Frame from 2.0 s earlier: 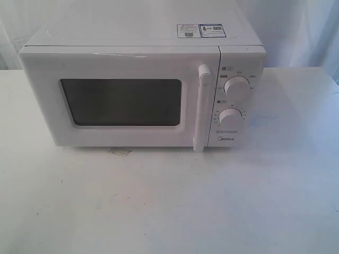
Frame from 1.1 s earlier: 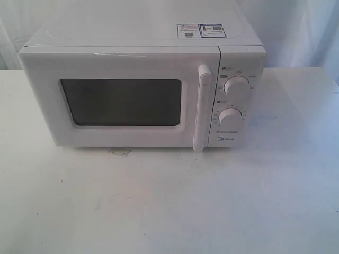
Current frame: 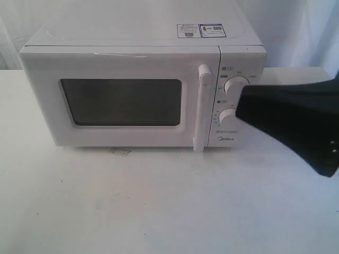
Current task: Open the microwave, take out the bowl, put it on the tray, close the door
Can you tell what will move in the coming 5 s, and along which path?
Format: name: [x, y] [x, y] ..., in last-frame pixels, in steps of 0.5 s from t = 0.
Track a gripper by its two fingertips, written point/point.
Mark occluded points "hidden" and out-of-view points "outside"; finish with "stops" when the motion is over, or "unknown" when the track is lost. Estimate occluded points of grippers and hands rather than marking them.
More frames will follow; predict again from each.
right gripper: [236, 113]/[244, 90] [214, 132]/[216, 119] [213, 130]/[216, 117] [206, 123]/[219, 93] [202, 117]/[216, 91] [199, 111]/[214, 88] [194, 102]/[210, 86] [188, 93]/[207, 83] [192, 86]/[205, 83] [190, 85]/[203, 82] [190, 85]/[202, 82]

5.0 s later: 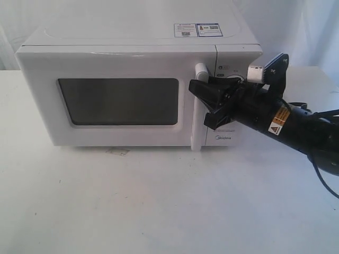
white microwave door: [120, 97] [120, 97] [120, 97] [120, 97] [120, 97] [120, 97] [118, 102] [114, 113] [105, 129] [69, 152] [29, 161]
right gripper: [190, 85]/[202, 82] [189, 85]/[202, 82] [189, 85]/[202, 82] [188, 85]/[201, 83] [187, 85]/[200, 83] [186, 85]/[199, 83] [178, 97]/[191, 93] [158, 128]/[172, 114] [152, 160]/[166, 137] [175, 164]/[182, 146] [182, 148]/[190, 133]

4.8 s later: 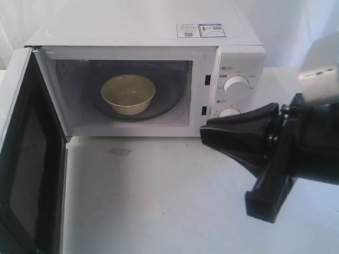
right gripper: [201, 134]/[207, 125] [154, 168]/[164, 146] [127, 171]/[135, 157] [120, 184]/[128, 169] [125, 187]/[134, 165] [147, 185]/[162, 151] [136, 152]/[140, 121] [127, 126]/[127, 100] [126, 113]/[128, 94] [126, 109]/[128, 95] [127, 106]/[129, 97]

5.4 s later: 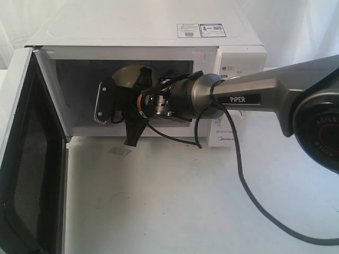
cream bowl: [136, 86] [132, 87] [129, 123] [160, 145] [232, 169] [278, 172] [290, 157] [283, 159] [280, 160] stops
right gripper: [128, 104]/[129, 99] [121, 104]/[122, 99] [114, 135]/[117, 130] [141, 154]/[145, 150] [212, 178]/[216, 174] [257, 180]/[261, 176] [267, 164]/[272, 161] [262, 165]/[267, 161] [257, 168]/[265, 161] [248, 163]/[267, 148] [221, 134]/[244, 116]

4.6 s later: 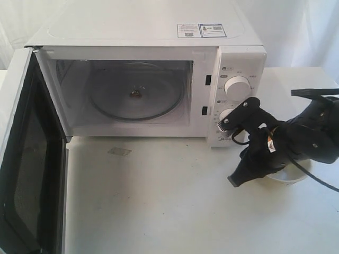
white microwave door: [29, 161] [29, 161] [29, 161] [29, 161] [29, 161] [29, 161] [29, 161] [31, 161] [70, 152] [105, 133] [115, 119]
right gripper: [246, 161]/[267, 146] [215, 127]/[238, 108] [184, 155]/[197, 144] [180, 198]/[186, 192] [187, 207]/[194, 201] [190, 211]/[197, 204] [192, 215]/[198, 209] [192, 213]/[198, 206] [179, 221]/[185, 212] [167, 244]/[172, 236] [140, 253]/[146, 246]
left gripper: outside outside outside outside outside outside outside [1, 140]/[1, 133] [40, 135]/[40, 128] [91, 125]/[91, 118] [105, 110]/[105, 102]

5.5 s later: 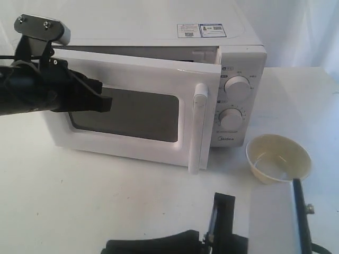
white microwave door: [121, 107] [121, 108] [121, 108] [121, 107] [123, 100] stops
right gripper: [101, 253]/[108, 244] [117, 196]/[125, 189] [134, 138]/[141, 135] [150, 92]/[156, 91] [159, 91]/[165, 91] [161, 90]/[167, 89] [161, 108]/[168, 106] [162, 127]/[168, 124] [166, 131]/[173, 128] stops
left gripper: [101, 91]/[101, 83] [91, 104]/[91, 97] [81, 118]/[80, 111] [73, 130]/[72, 122] [75, 133]/[75, 125] [77, 136]/[76, 128] [79, 140]/[78, 132] [82, 144]/[81, 137] stops

